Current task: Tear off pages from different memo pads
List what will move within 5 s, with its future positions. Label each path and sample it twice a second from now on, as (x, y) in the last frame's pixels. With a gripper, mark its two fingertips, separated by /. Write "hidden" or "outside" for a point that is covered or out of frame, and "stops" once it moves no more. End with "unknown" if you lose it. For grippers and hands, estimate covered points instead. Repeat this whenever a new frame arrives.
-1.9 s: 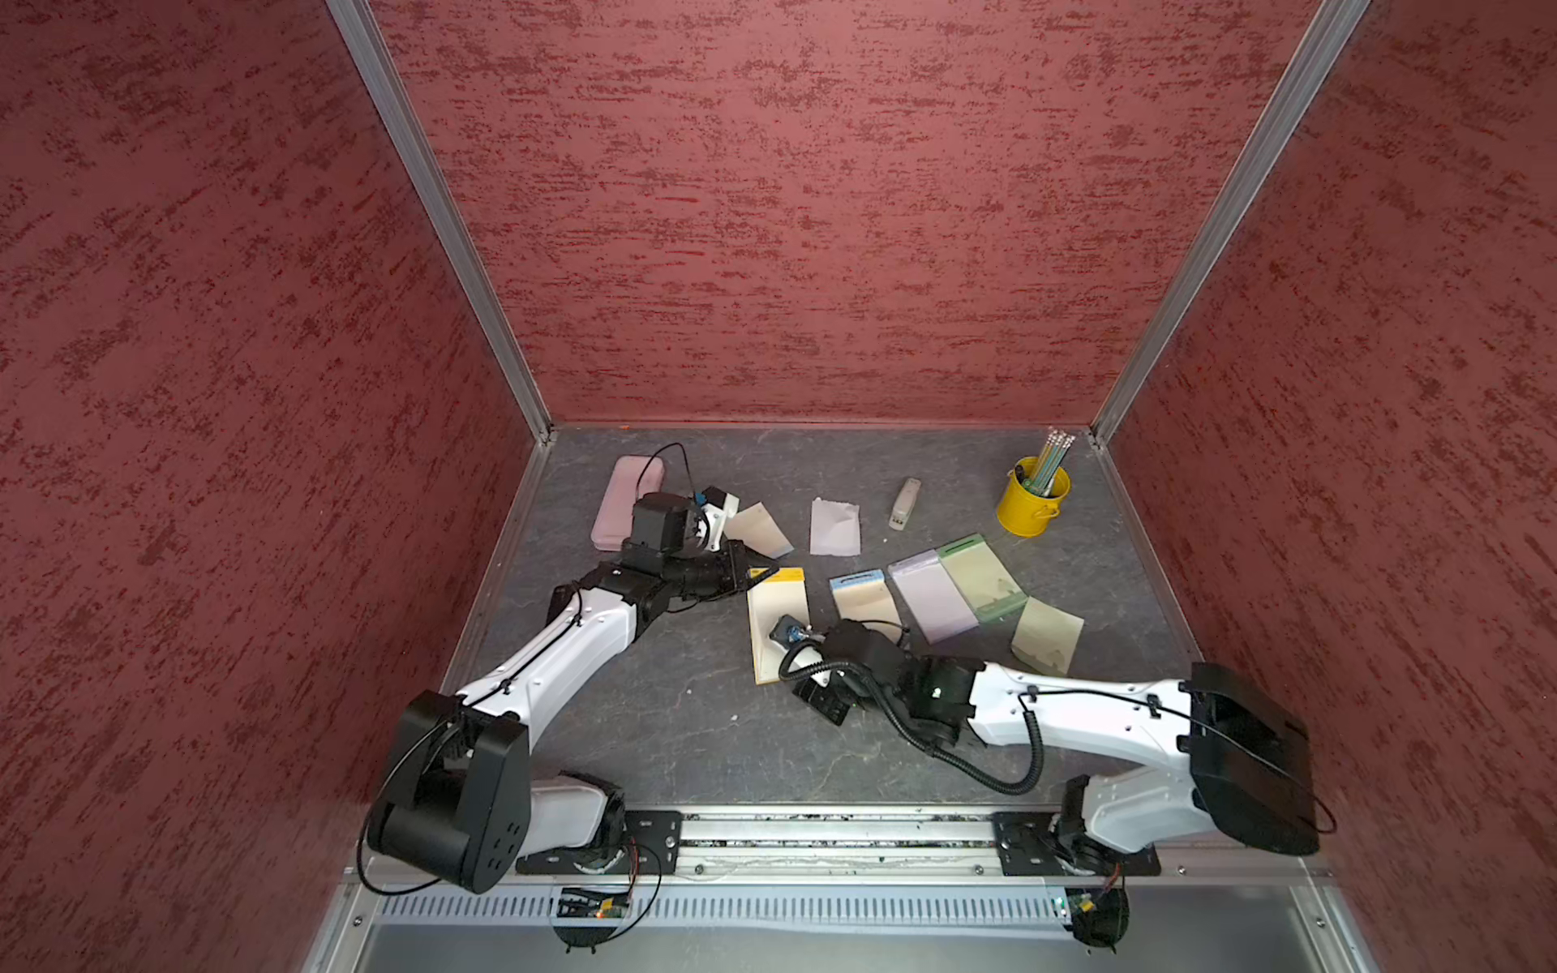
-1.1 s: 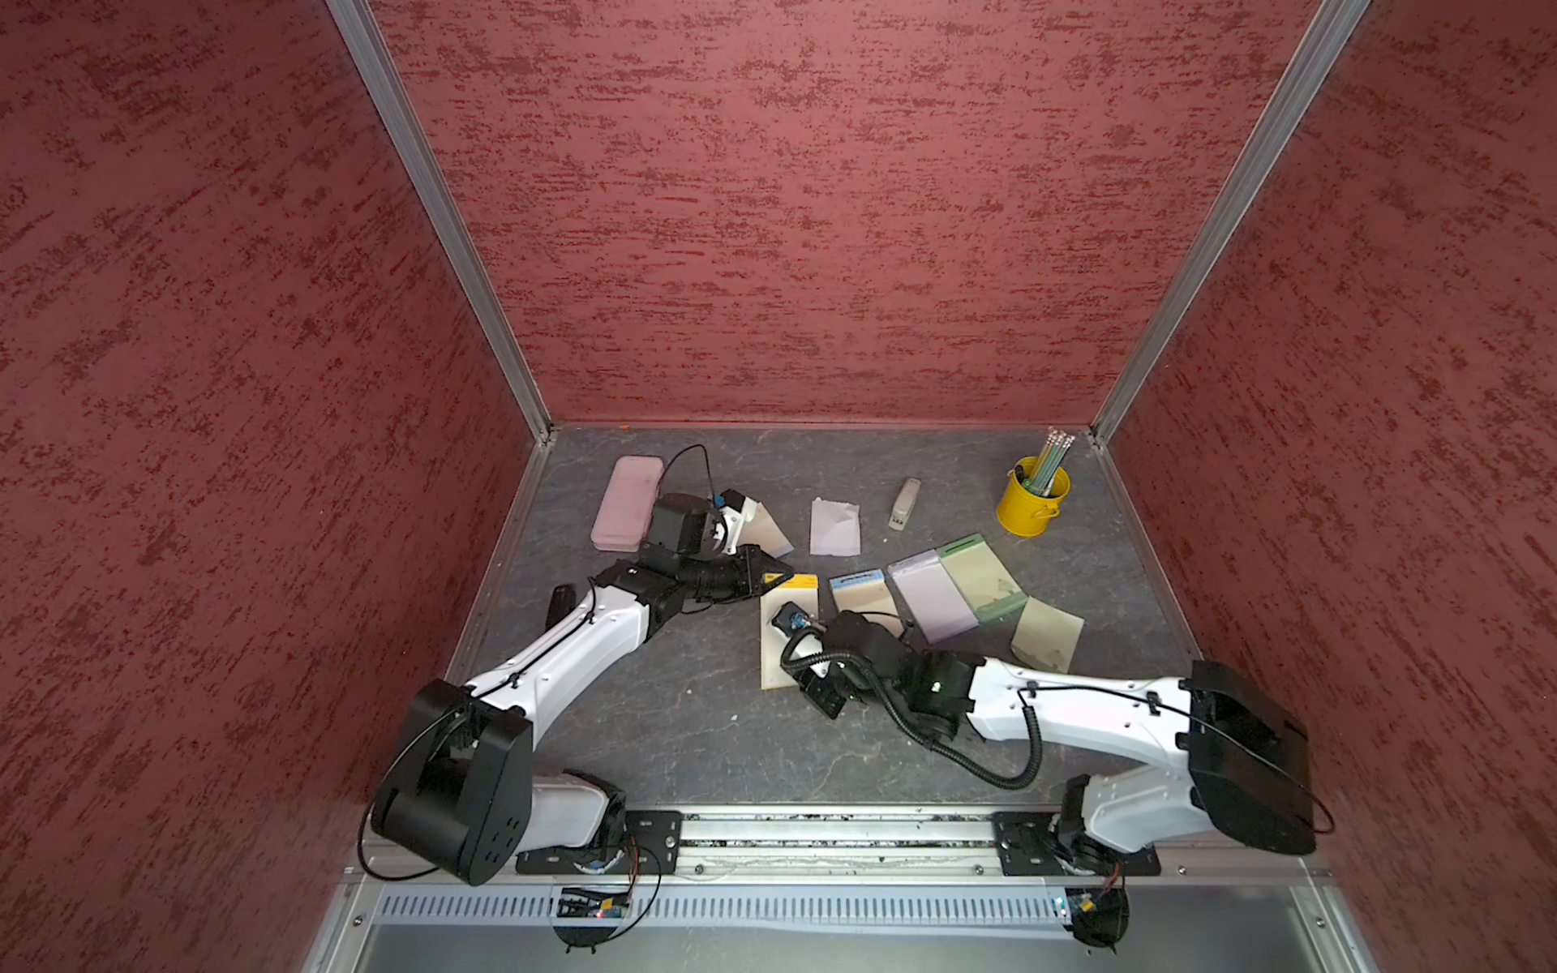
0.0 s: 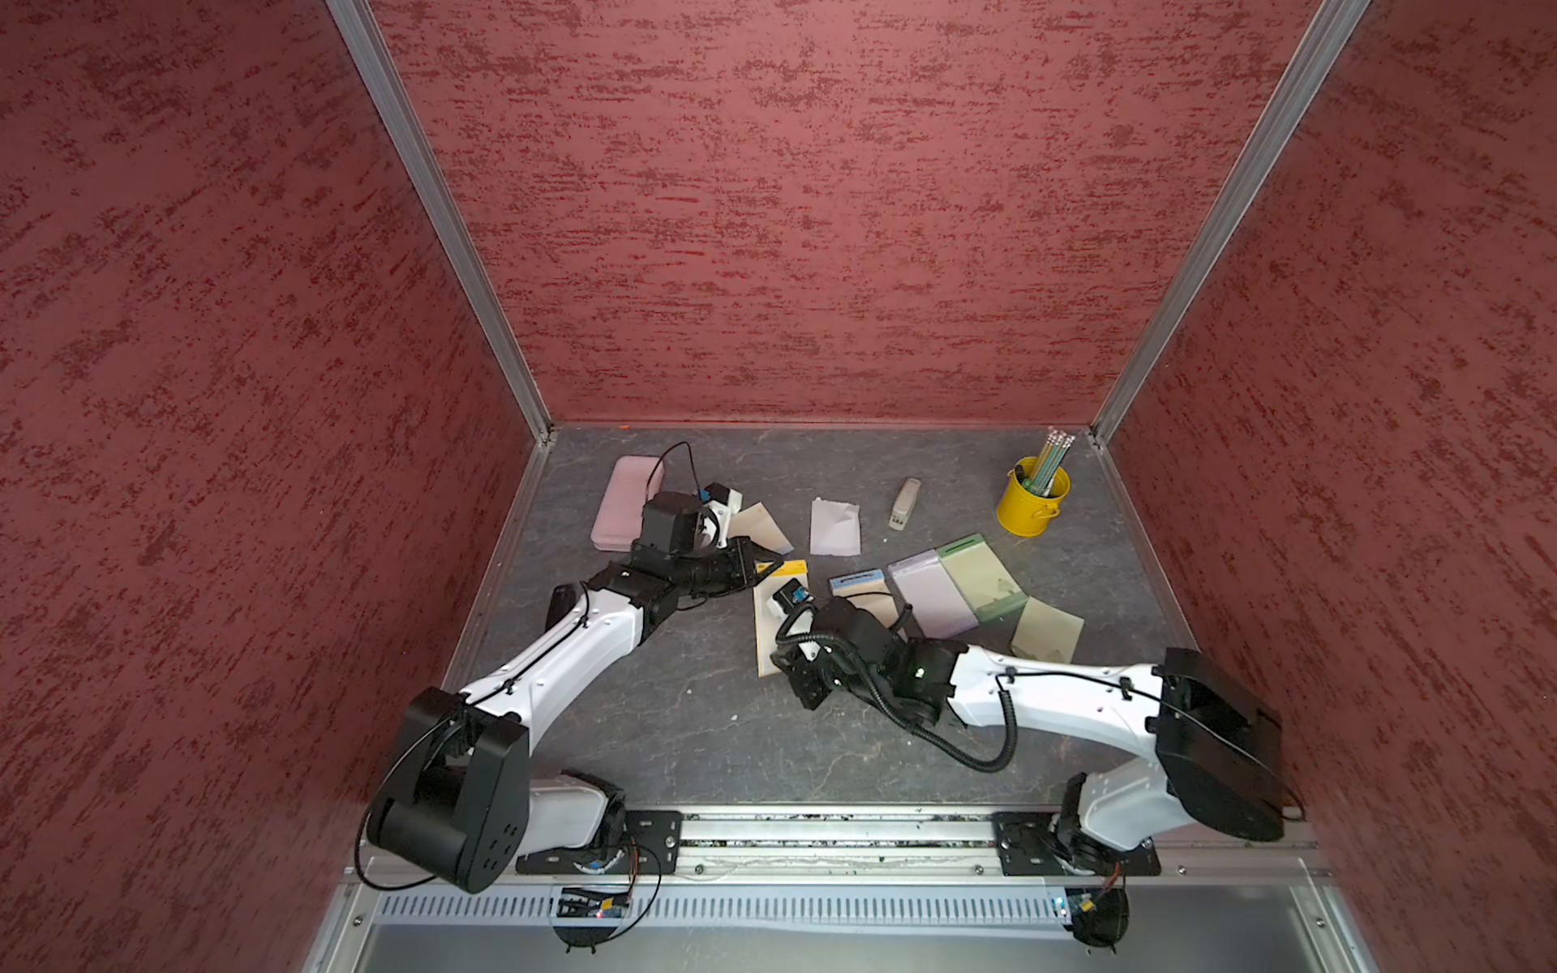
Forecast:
robot's left gripper: (777, 563)/(782, 561) (778, 561)/(783, 560) (780, 565)/(785, 563) (787, 568)/(791, 566) (799, 571)/(803, 569) (810, 581)/(815, 580) (807, 583)/(811, 582) (798, 581)/(804, 580) (781, 572)/(787, 570) stops
robot's right gripper: (775, 656)/(780, 651) (763, 655)/(782, 640) (786, 639)/(789, 637) (805, 680)/(826, 649) (807, 677)/(821, 653) (796, 659)/(800, 654) (781, 674)/(807, 634) (795, 640)/(805, 632) (785, 643)/(816, 630) (785, 654)/(804, 646) (797, 651)/(802, 648)

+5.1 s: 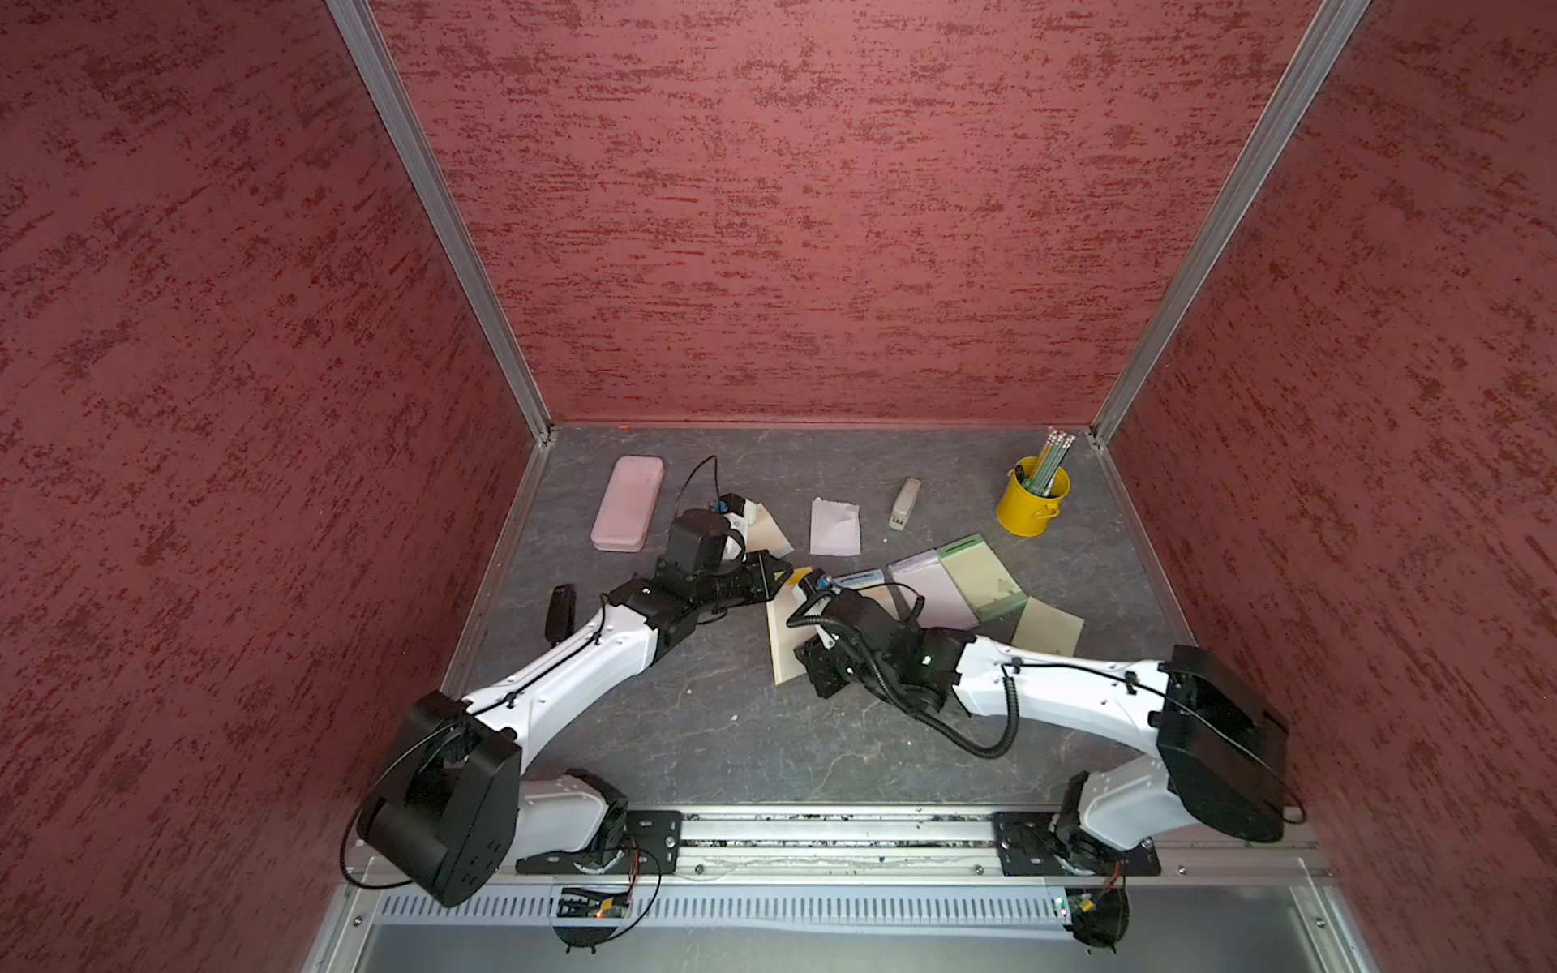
robot's right gripper: (796, 654)/(805, 648) (772, 655)/(804, 638) (784, 657)/(795, 650) (783, 664)/(797, 650) (786, 665)/(794, 655) (800, 672)/(822, 641) (801, 695)/(823, 655) (802, 677)/(820, 647) (801, 692)/(819, 655) stops

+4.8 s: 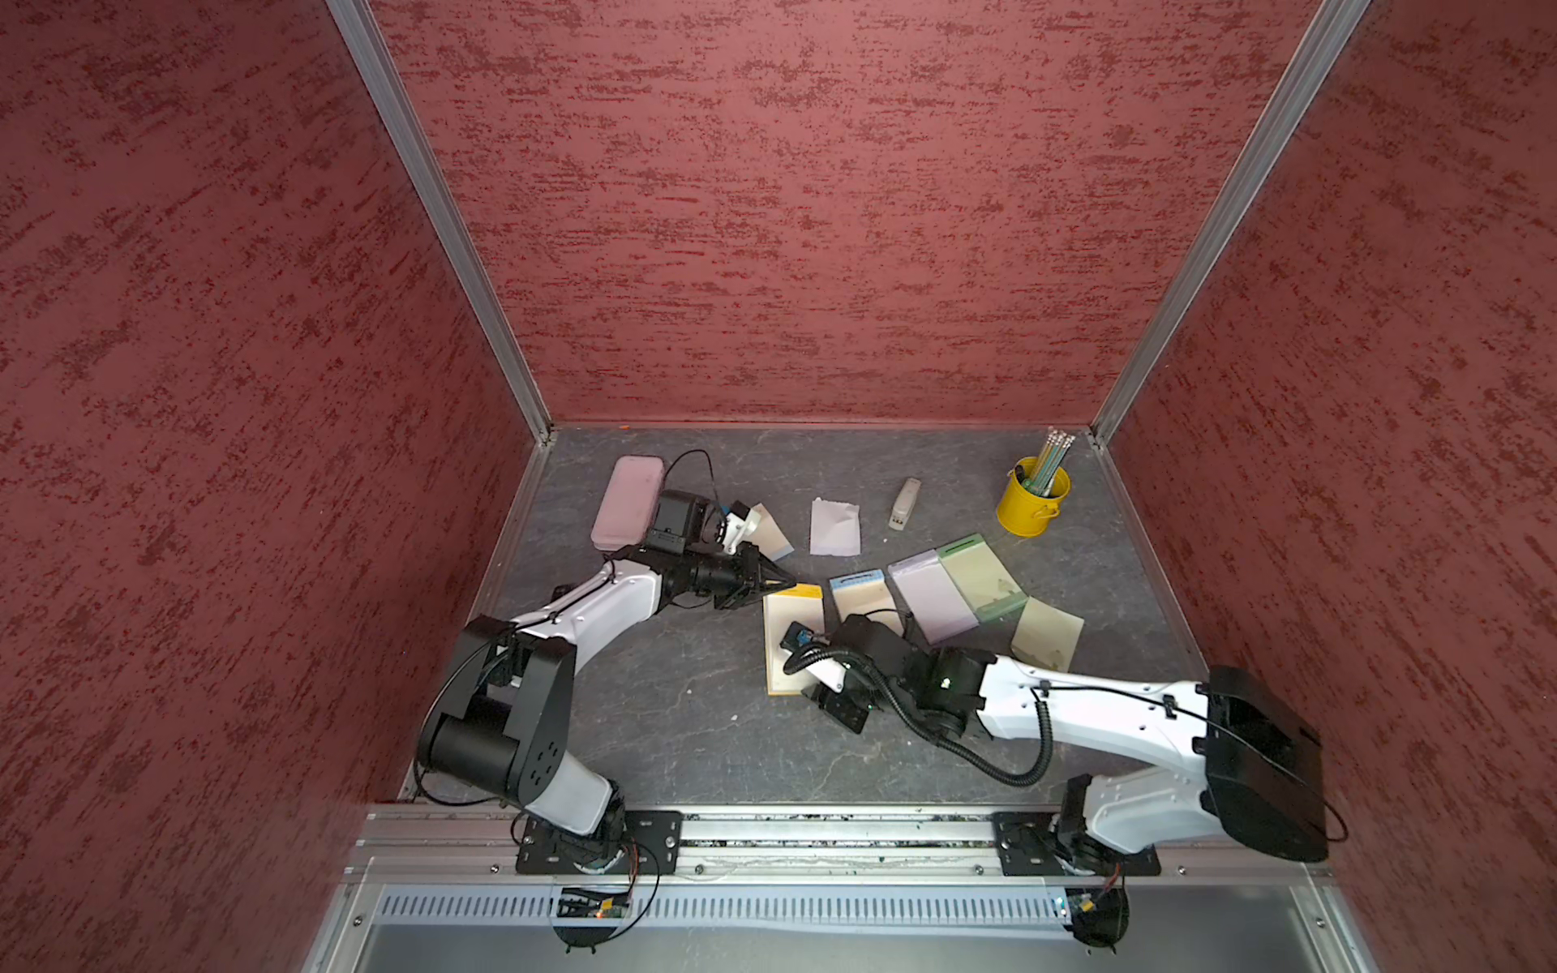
robot's right gripper: (806, 690)/(817, 666) (813, 692)/(820, 678) (807, 672)/(807, 672) (796, 650)/(809, 637) (823, 612)/(842, 606) (834, 646)/(862, 621) (783, 646)/(817, 619) (778, 630)/(812, 614) (790, 627)/(803, 619) (785, 638)/(795, 631) (780, 641)/(780, 641)

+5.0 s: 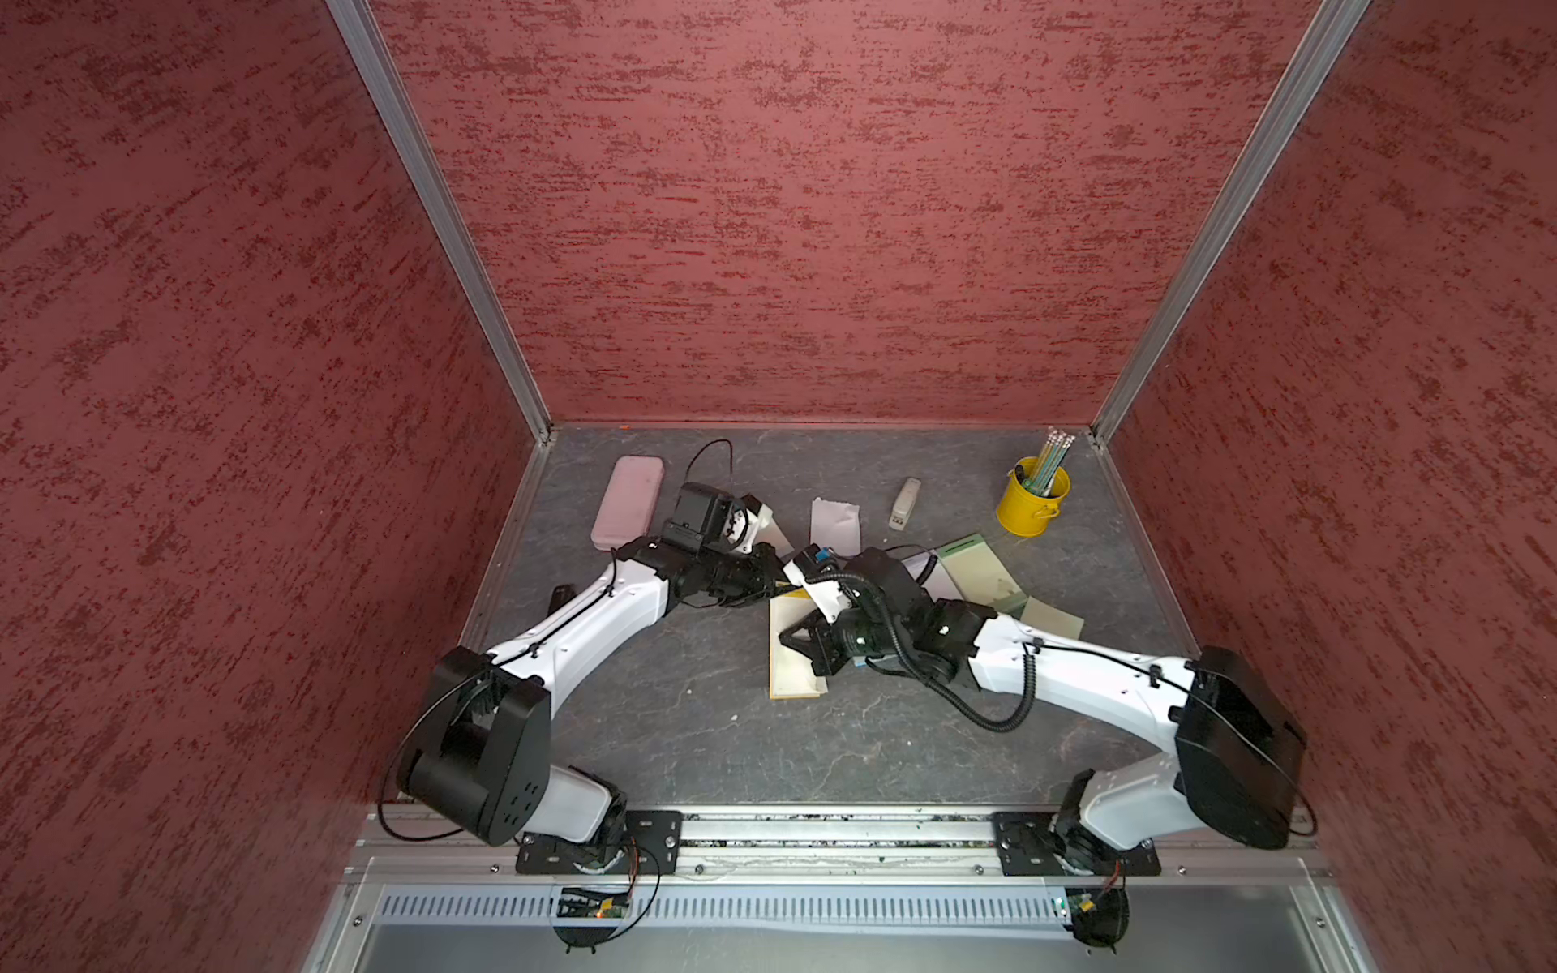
robot's left gripper: (795, 586)/(800, 584) (782, 577)/(787, 574) (784, 582)/(789, 580) (796, 592)/(801, 589) (786, 587)/(791, 584) (782, 587)/(786, 585) (768, 579)/(773, 575) (769, 580)/(774, 577) (780, 588)/(785, 585) (779, 579)/(793, 571) (754, 572)/(781, 574)
robot's right gripper: (780, 641)/(780, 641) (787, 650)/(801, 637) (820, 636)/(820, 636) (827, 615)/(827, 615) (826, 621)/(839, 610) (824, 653)/(847, 625) (809, 685)/(834, 649) (793, 672)/(820, 636) (802, 640)/(818, 622) (822, 605)/(822, 605) (829, 557)/(829, 557)

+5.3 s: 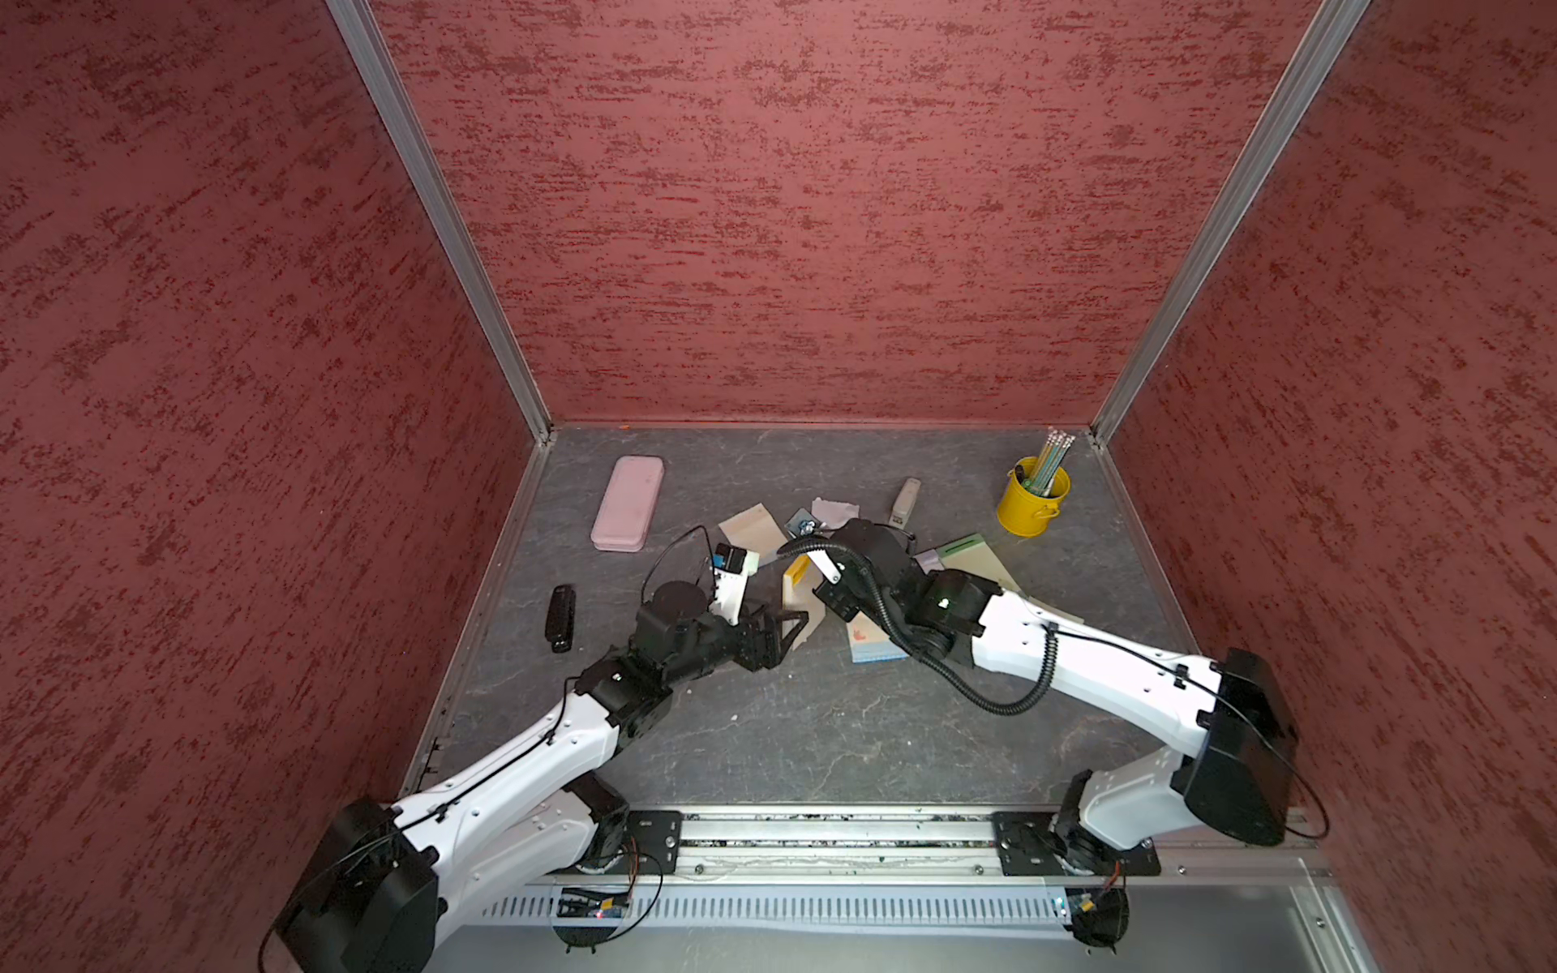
memo pad with yellow header: (805, 601) (815, 606) (816, 604) (808, 607) (783, 611) (804, 627) stops
plain cream memo page: (813, 596) (822, 596) (824, 594) (842, 561) (881, 479) (877, 504) (874, 520) (820, 552) hidden (698, 579) (703, 579)
robot's left gripper: (773, 602)/(807, 617) (791, 593)/(819, 609) (801, 588)/(809, 592) (801, 582)/(804, 584) (763, 591)/(766, 591) (781, 612)/(784, 610) (761, 607)/(782, 601) (655, 570)/(686, 557) (604, 578)/(637, 559) (606, 586)/(640, 567) (658, 564)/(708, 568)
robot's right gripper: (828, 551)/(828, 551) (821, 553)/(821, 553) (822, 552)/(822, 552) (837, 539)/(837, 539) (898, 497)/(898, 497) (893, 521)/(893, 521) (892, 534)/(892, 534) (802, 562)/(802, 562) (723, 552)/(728, 548) (679, 600)/(708, 580) (855, 529)/(892, 517)

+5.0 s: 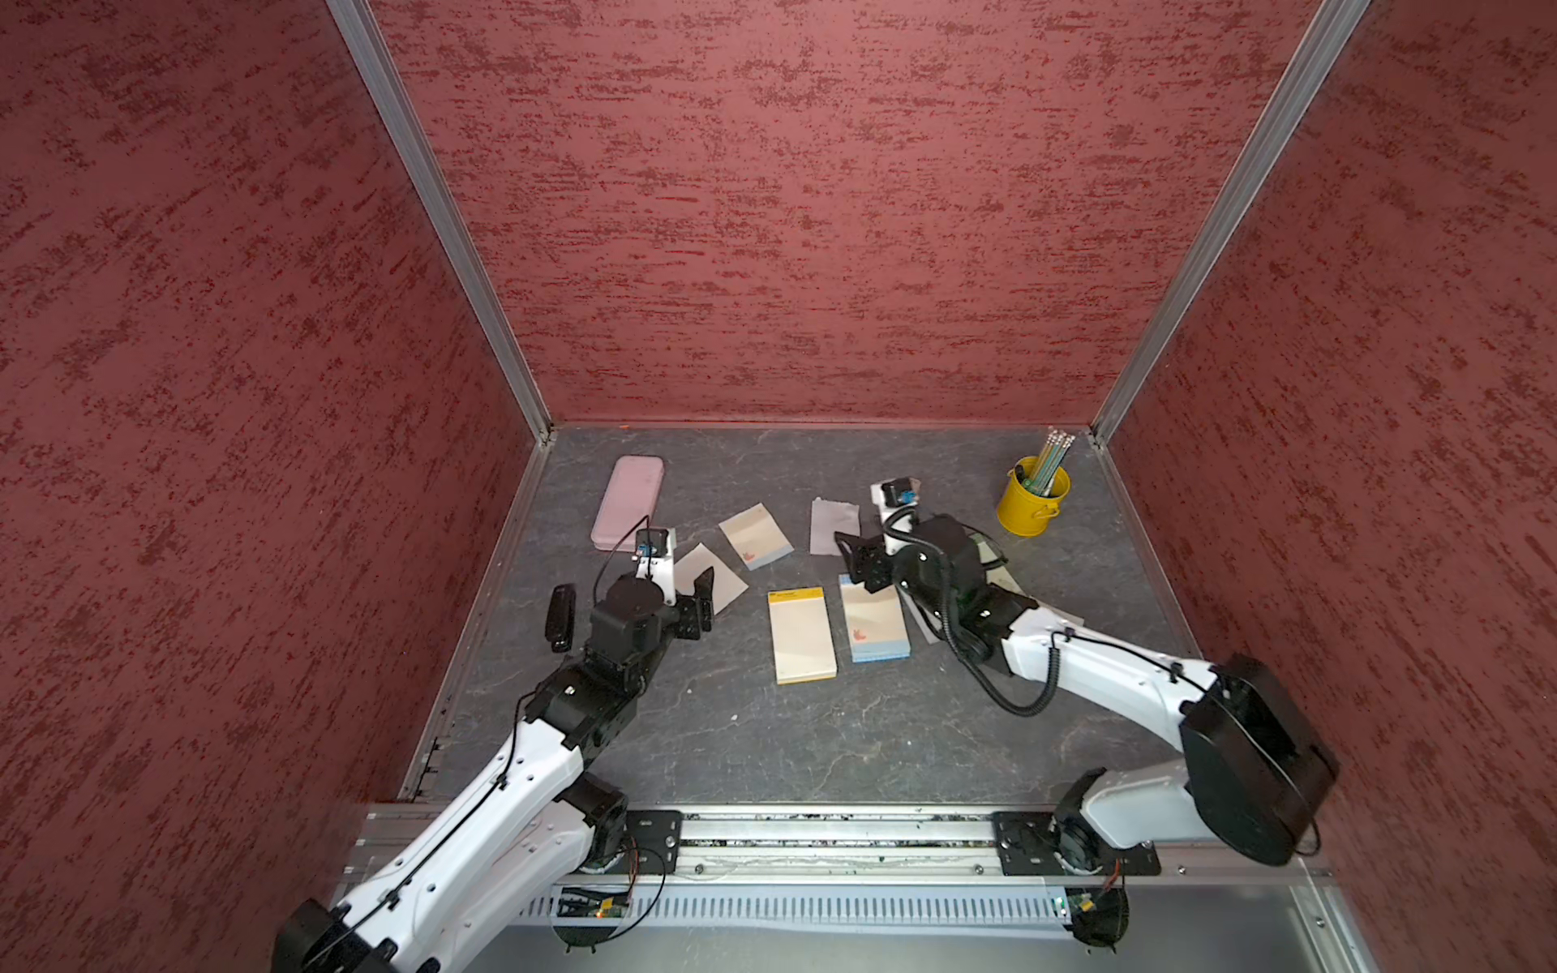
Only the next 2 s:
robot's left gripper: (660, 566)/(709, 570) (572, 581)/(627, 566) (572, 571)/(626, 554) (602, 548)/(657, 540) (597, 547)/(654, 538)
robot's right gripper: (841, 533)/(878, 519) (1054, 525)/(1098, 541) (1053, 555)/(1097, 571) (1036, 542)/(1088, 556) (1034, 539)/(1093, 554)

